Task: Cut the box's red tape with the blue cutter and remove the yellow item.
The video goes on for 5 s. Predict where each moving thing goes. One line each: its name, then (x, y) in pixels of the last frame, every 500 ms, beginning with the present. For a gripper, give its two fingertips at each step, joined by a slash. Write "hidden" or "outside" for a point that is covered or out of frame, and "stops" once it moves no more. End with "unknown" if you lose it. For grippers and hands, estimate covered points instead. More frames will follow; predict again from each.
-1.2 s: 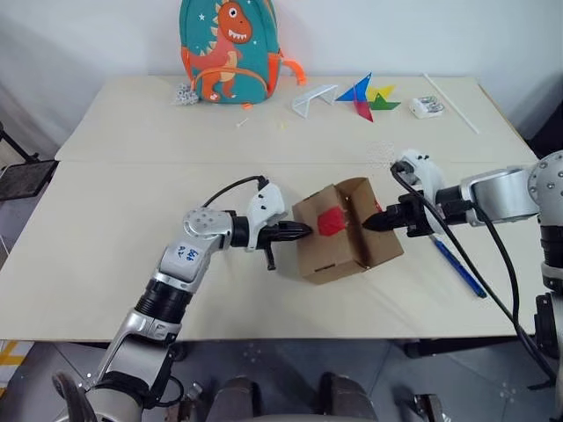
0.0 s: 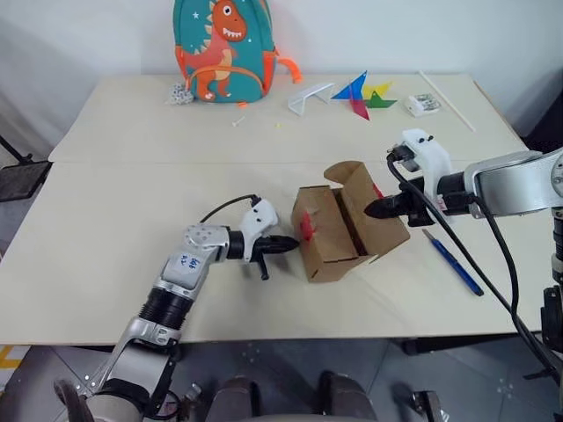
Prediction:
yellow plush toy: hidden hidden hidden hidden (306, 230) (300, 232) (295, 238) (296, 244) stops
left gripper: (299, 242)/(299, 244) (281, 213)/(281, 216) (311, 222)/(311, 224) (311, 227)/(311, 230) (300, 229)/(300, 231) (286, 233)/(286, 236) (275, 243)/(275, 246) (274, 249)/(274, 252) (272, 239)/(272, 242) (206, 233)/(212, 252) (193, 224)/(200, 260)
right gripper: (368, 208)/(364, 212) (368, 209)/(364, 213) (368, 208)/(364, 212) (373, 207)/(370, 212) (380, 207)/(376, 211) (382, 205)/(378, 209) (377, 207)/(373, 211) (375, 205)/(364, 216) (404, 167)/(377, 186) (413, 185)/(392, 221) (399, 218)/(390, 276)

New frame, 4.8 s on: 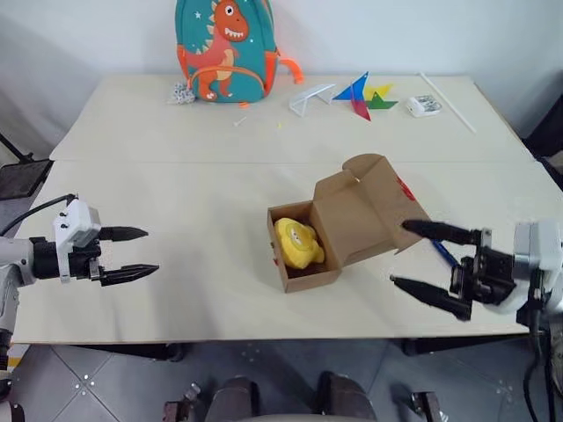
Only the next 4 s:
brown cardboard box: (347, 224) (347, 224) (351, 226) (356, 228) (386, 200) (365, 190) (351, 193) (369, 197) (360, 196)
yellow plush toy: (298, 244) (298, 244) (301, 244) (304, 245) (331, 215) (304, 173) (169, 163) (124, 236) (130, 247)
left gripper: (149, 233)/(160, 266) (259, 211)/(259, 251) (289, 219)/(289, 249) (306, 232)/(305, 249) (327, 208)/(329, 214) (298, 169)/(300, 173) (164, 164)/(167, 168) (114, 235)/(124, 243) (84, 244)/(109, 265)
right gripper: (401, 224)/(390, 278) (396, 208)/(391, 274) (390, 217)/(382, 276) (387, 227)/(375, 281) (397, 227)/(381, 277) (397, 215)/(378, 264) (371, 205)/(360, 262) (337, 227)/(334, 285) (355, 221)/(350, 273)

